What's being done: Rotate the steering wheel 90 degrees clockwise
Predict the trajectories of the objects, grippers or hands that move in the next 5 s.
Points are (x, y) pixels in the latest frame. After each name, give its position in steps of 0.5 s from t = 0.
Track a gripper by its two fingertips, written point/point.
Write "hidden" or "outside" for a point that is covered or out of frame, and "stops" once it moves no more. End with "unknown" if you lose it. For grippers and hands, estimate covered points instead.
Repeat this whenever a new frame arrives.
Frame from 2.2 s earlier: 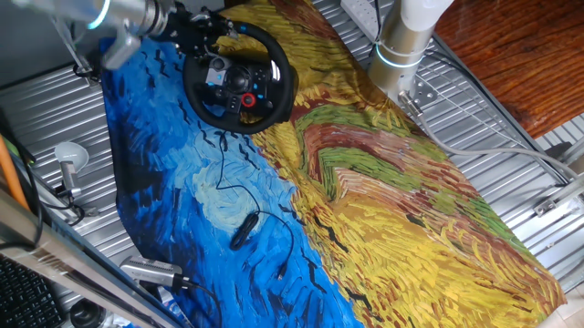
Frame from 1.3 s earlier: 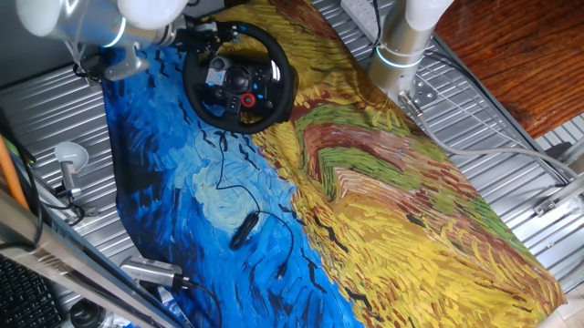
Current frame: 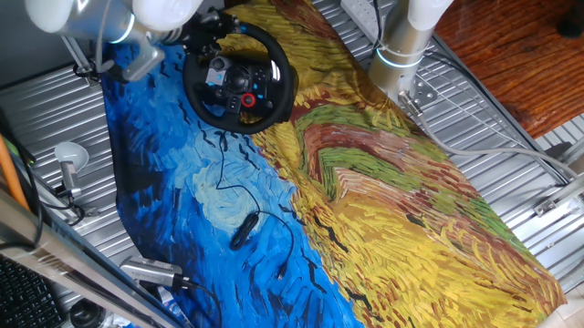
gripper: (236, 32)/(219, 47) (239, 24)/(224, 42) (239, 23)/(225, 42) stops

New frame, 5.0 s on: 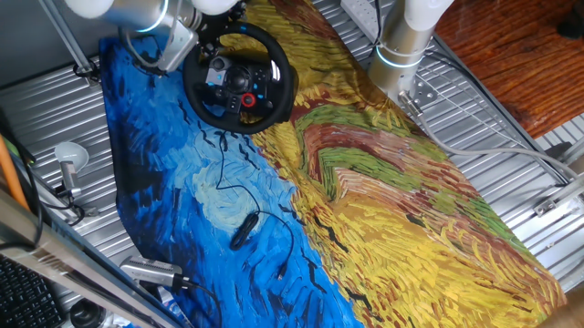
gripper: (241, 19)/(221, 45) (241, 15)/(218, 48) (243, 13)/(221, 46) (244, 13)/(222, 45) (245, 17)/(225, 42) (245, 18)/(225, 42) (244, 16)/(226, 43) (244, 15)/(228, 43) (243, 19)/(232, 40) stops

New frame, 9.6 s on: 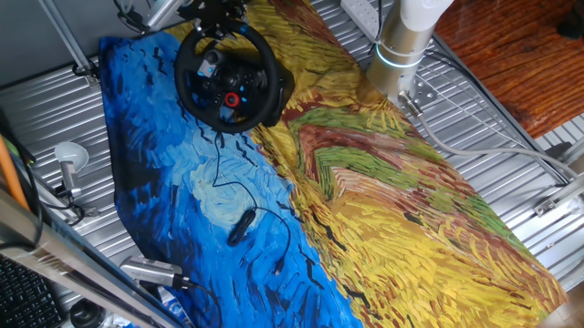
gripper: (244, 25)/(234, 36) (242, 25)/(232, 36) (244, 26)/(233, 36) (244, 26)/(233, 36) (244, 27)/(234, 37) (246, 29)/(235, 39) (247, 31)/(236, 40) (248, 34)/(237, 42) (250, 38)/(240, 46) (252, 42)/(242, 48) (254, 46)/(244, 51)

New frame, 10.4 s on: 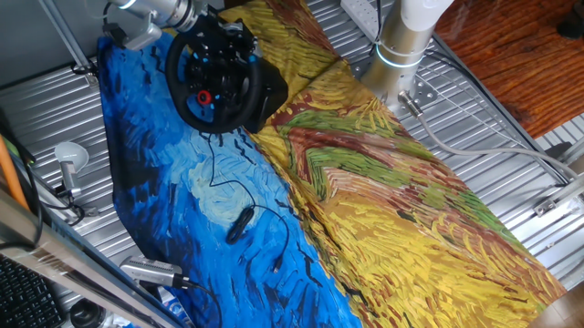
gripper: (257, 55)/(248, 59) (257, 55)/(248, 59) (257, 55)/(248, 59) (257, 55)/(249, 59) (257, 60)/(249, 63) (258, 67)/(251, 70) (258, 76)/(251, 77) (256, 80)/(249, 82) (258, 83)/(250, 84) (257, 87)/(250, 87) (258, 90)/(251, 89)

